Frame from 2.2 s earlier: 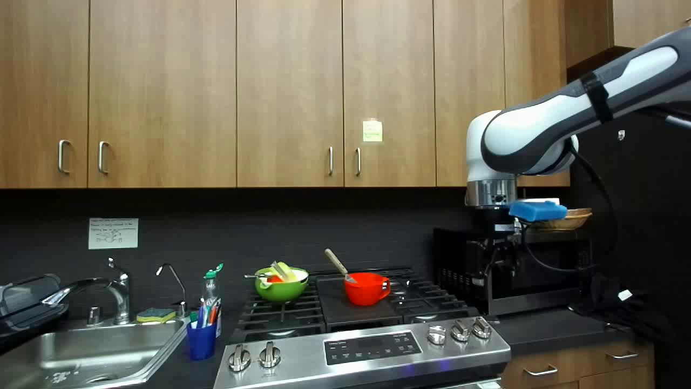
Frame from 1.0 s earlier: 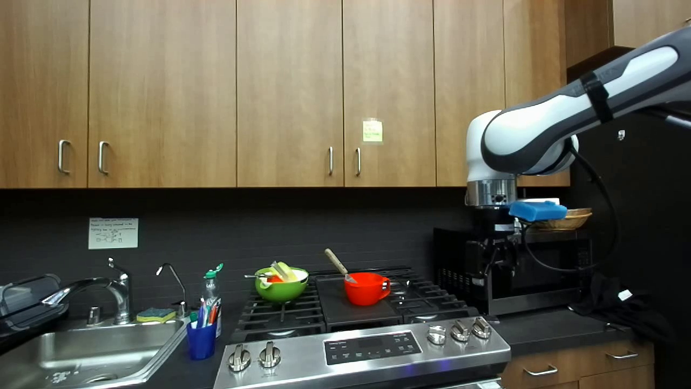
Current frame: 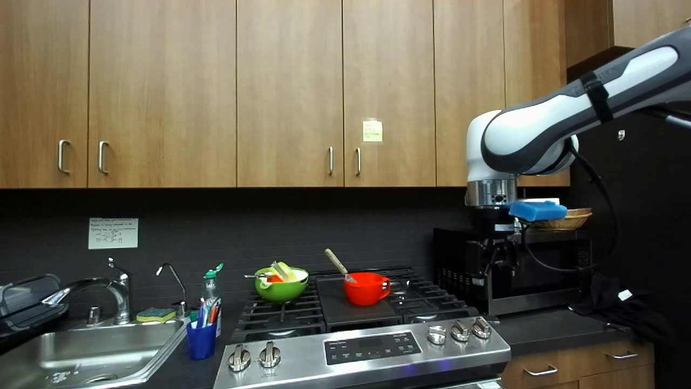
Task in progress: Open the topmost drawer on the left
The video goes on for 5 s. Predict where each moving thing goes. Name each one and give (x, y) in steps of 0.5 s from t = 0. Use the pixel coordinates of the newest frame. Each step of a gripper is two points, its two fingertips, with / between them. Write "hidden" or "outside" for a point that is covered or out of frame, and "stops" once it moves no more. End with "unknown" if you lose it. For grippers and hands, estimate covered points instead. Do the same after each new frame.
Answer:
gripper: (506, 291)/(482, 299) (506, 291)/(482, 299) (506, 291)/(483, 299) (530, 317)/(506, 327) (556, 347)/(527, 353) (565, 380)/(530, 381) outside outside outside (602, 385)/outside (571, 368)/(581, 386)

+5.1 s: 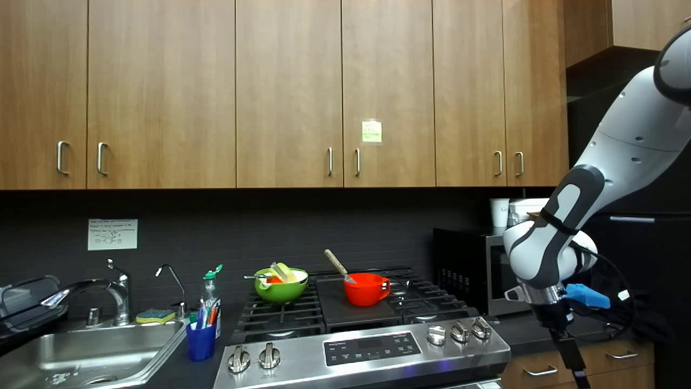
gripper: (572, 369)/(584, 387) (595, 367)/(621, 387) (591, 354)/(615, 374) (590, 353)/(615, 374) (581, 345)/(611, 368) (571, 354)/(602, 377) (573, 361)/(603, 385) (555, 367)/outside (558, 381)/outside outside outside

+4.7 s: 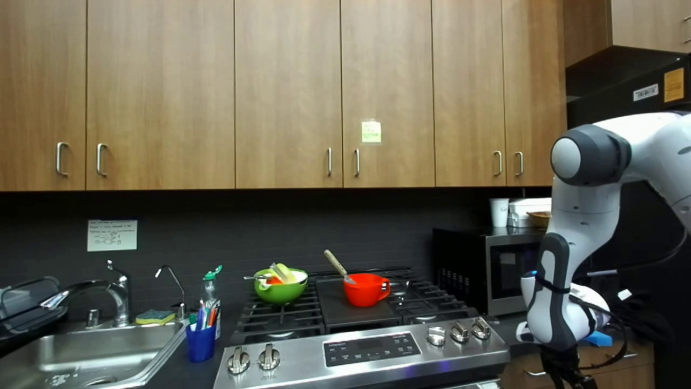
gripper: outside outside outside (556, 373)/outside (562, 370)/outside (570, 362)/outside (553, 358)/(571, 388) (545, 348)/(565, 378) (541, 365)/outside (549, 368)/outside (540, 355)/(551, 384)

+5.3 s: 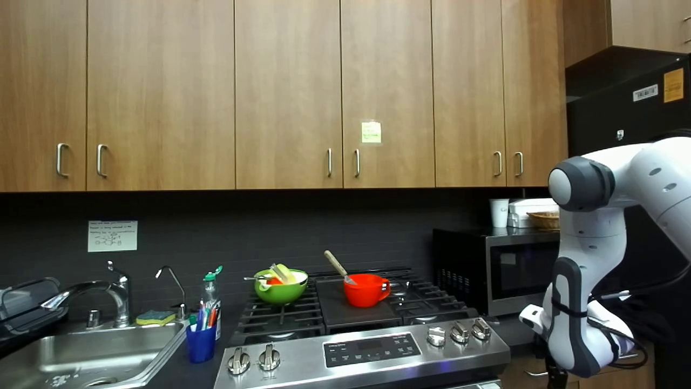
gripper: (539, 358)/(552, 386) (540, 358)/(553, 386) (548, 378)/outside (548, 385)/outside (547, 368)/outside (538, 365)/outside (539, 372)/outside (548, 370)/outside (548, 371)/outside (550, 373)/outside (553, 375)/outside

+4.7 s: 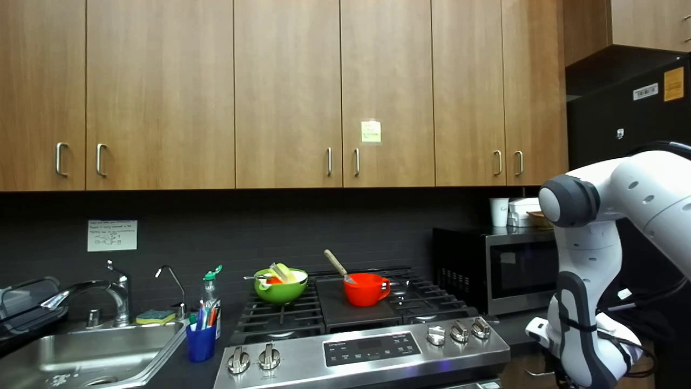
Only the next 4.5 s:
wooden drawer with metal handle: (540, 370) (544, 373) (547, 374) (551, 376) (556, 377) (561, 378) (565, 380) stops
gripper: (550, 373)/outside (556, 377)/outside (571, 386)/outside outside outside outside outside outside outside outside

